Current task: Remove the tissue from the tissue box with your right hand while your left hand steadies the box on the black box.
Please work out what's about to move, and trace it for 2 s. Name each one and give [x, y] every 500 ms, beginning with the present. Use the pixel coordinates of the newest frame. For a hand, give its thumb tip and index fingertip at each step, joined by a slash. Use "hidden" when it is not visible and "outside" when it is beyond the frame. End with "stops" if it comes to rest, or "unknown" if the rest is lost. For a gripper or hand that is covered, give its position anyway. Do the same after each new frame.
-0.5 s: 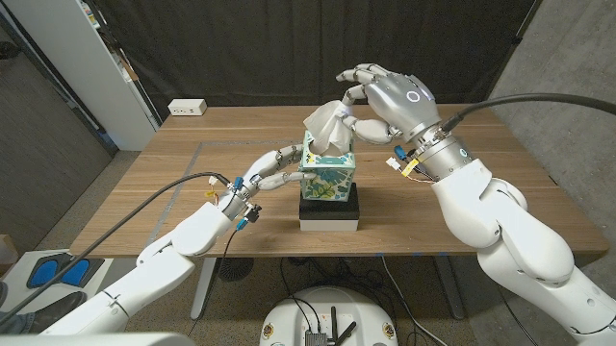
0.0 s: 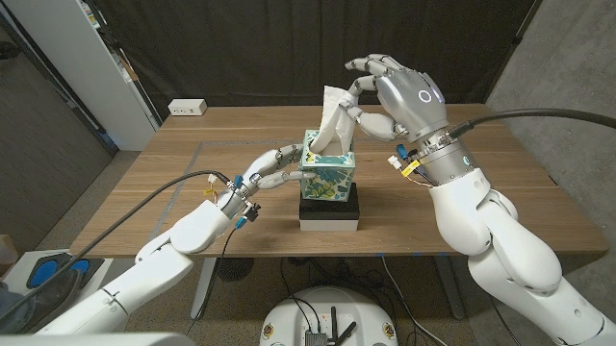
right hand: [344, 105]/[348, 97] [349, 96]/[354, 89] [354, 88]/[360, 82] [358, 80]/[364, 75] [360, 75]/[366, 70]

